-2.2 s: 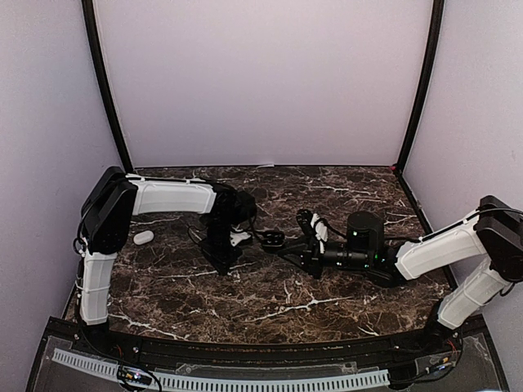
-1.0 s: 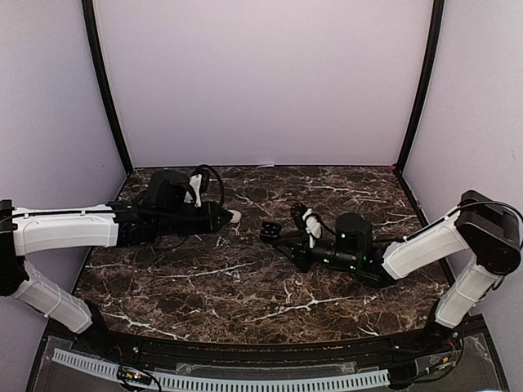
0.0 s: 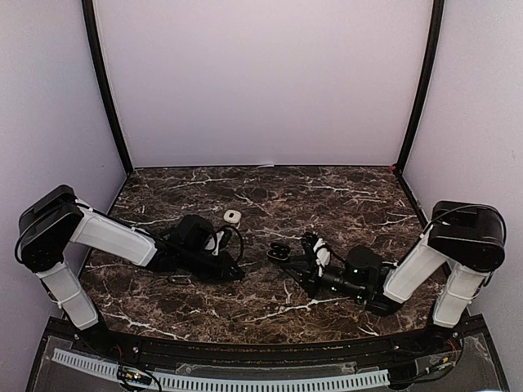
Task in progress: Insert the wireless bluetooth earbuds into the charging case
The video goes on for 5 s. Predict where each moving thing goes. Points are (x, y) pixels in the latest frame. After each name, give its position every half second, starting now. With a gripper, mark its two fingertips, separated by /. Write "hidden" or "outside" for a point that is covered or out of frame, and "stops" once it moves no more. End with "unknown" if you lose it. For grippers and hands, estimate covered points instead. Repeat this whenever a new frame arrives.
black charging case: (279, 253) (275, 257) (267, 257) (247, 250) (227, 244) (207, 238) (188, 228) (182, 225) (181, 224) (183, 226) (187, 231)
robot's left gripper: (238, 276)/(242, 275) (236, 279)/(245, 277) (225, 257)/(233, 262) (226, 254)/(226, 275) (225, 254)/(225, 266) (205, 242)/(207, 250) (186, 233)/(190, 239) (178, 231)/(183, 236) (178, 230)/(183, 235) (179, 231)/(184, 237) (185, 238)/(189, 244)
robot's right gripper: (282, 265)/(285, 261) (284, 268)/(287, 264) (270, 265)/(273, 260) (248, 257)/(249, 251) (235, 264)/(236, 258) (239, 270)/(242, 258) (236, 263)/(246, 260) (238, 269)/(249, 268) (241, 274)/(252, 273) (241, 277)/(250, 277) (247, 275)/(251, 274)

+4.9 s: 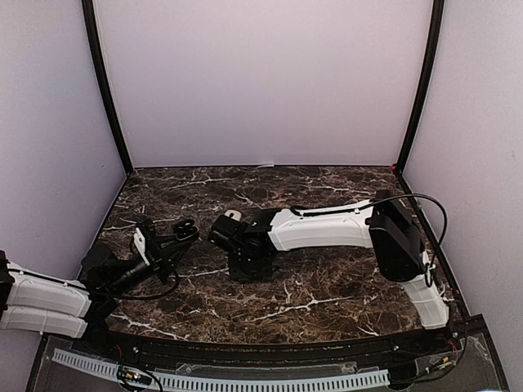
black charging case: (186, 229) (194, 240) (190, 235) (188, 234) (191, 237) (193, 240) stops
robot's left gripper: (184, 237)/(188, 242) (191, 246)/(195, 252) (188, 241)/(192, 247) (186, 239)/(190, 245) (188, 243)/(192, 249) (190, 246)/(194, 252) stops
robot's right gripper: (245, 276)/(249, 275) (250, 258)/(255, 257) (244, 271)/(256, 270) (247, 277)/(255, 276) (254, 276)/(257, 275) (243, 277)/(256, 275) (244, 283)/(256, 282) (243, 290)/(250, 290) (229, 288)/(237, 288) (226, 288)/(237, 288) (234, 284)/(246, 283)

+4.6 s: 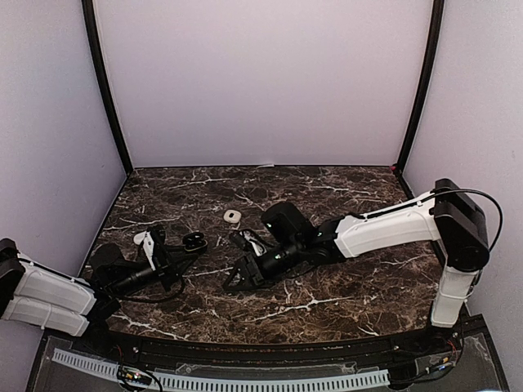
robot's right gripper: (225, 288)/(237, 288) (237, 284)/(249, 283) (245, 287)/(255, 284) (250, 286)/(258, 282) (261, 280)/(269, 276) (273, 272)/(283, 267) (268, 266)/(282, 261) (267, 265)/(279, 265) (267, 267)/(275, 268) (268, 269)/(274, 269) (270, 263)/(274, 263)

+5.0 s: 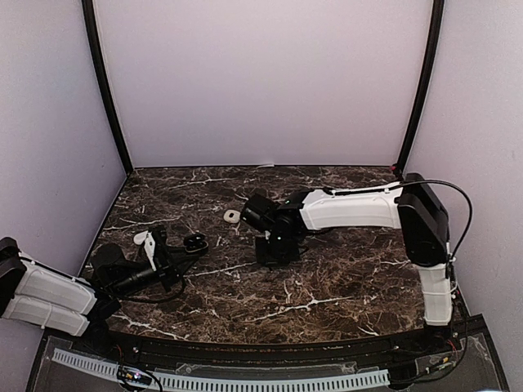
black charging case: (195, 243) (214, 252) (233, 252) (241, 244) (248, 232) (252, 225) (252, 224) (254, 226) stops
black earbud: (270, 266) (253, 233) (240, 231) hidden hidden hidden hidden hidden hidden hidden hidden
robot's left gripper: (193, 250)/(196, 256) (211, 258)/(212, 264) (230, 259)/(228, 265) (246, 253)/(244, 260) (252, 246)/(253, 254) (250, 231)/(253, 238) (250, 230)/(253, 237) (251, 232)/(254, 240) stops
robot's right gripper: (270, 263)/(274, 263) (252, 227)/(255, 225) (239, 228)/(239, 224) (252, 241)/(252, 236) (257, 240)/(257, 235) (260, 222)/(263, 218) (256, 224)/(258, 220) (251, 225)/(254, 221) (250, 229)/(254, 224) (251, 230)/(258, 220) (249, 225)/(256, 216)

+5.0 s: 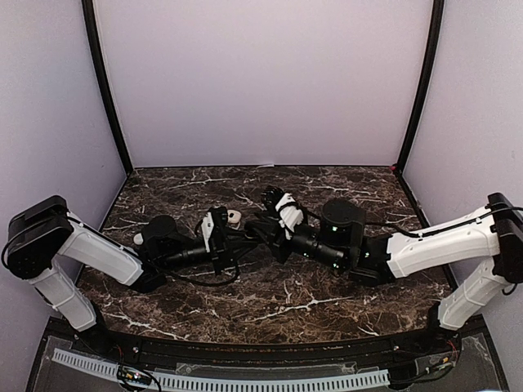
black charging case: (255, 229) (257, 234) (260, 239) (262, 242) (263, 242) (263, 242) (264, 243) (265, 247) (265, 251) (266, 252) (265, 256)
robot's left gripper: (253, 236)/(255, 243) (254, 241)/(257, 248) (255, 245)/(257, 252) (258, 248)/(261, 255) (259, 247)/(262, 254) (259, 247)/(262, 254) (259, 247)/(262, 254) (261, 252)/(263, 260) stops
robot's right gripper: (248, 223)/(255, 215) (253, 228)/(260, 219) (276, 211)/(287, 209) (277, 237)/(289, 245) (265, 244)/(276, 253) (265, 242)/(273, 249) (264, 242)/(270, 248) (264, 244)/(270, 249) (263, 250)/(268, 254) stops

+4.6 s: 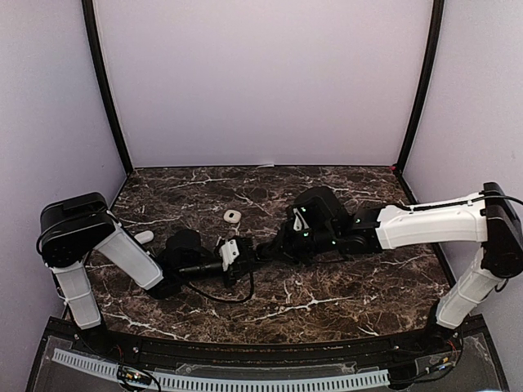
black charging case: (266, 252) (265, 256) (264, 260) (263, 266) (263, 273) (251, 237) (254, 244) (258, 253) stops
robot's left gripper: (260, 255)/(263, 263) (260, 255)/(263, 262) (258, 255)/(261, 263) (256, 271)/(256, 280) (259, 270)/(259, 279) (247, 238)/(249, 241) (253, 246)/(256, 244) (248, 255)/(265, 247) (195, 236)/(219, 233) (137, 218)/(164, 218) (116, 215)/(144, 217)
robot's right gripper: (264, 252)/(267, 253) (265, 251)/(269, 253) (269, 237)/(276, 238) (289, 245)/(289, 245) (268, 264)/(268, 264) (297, 234)/(297, 234) (309, 230)/(309, 230) (319, 225)/(321, 224) (337, 210)/(347, 208) (377, 187)/(406, 191) (387, 197)/(415, 192)

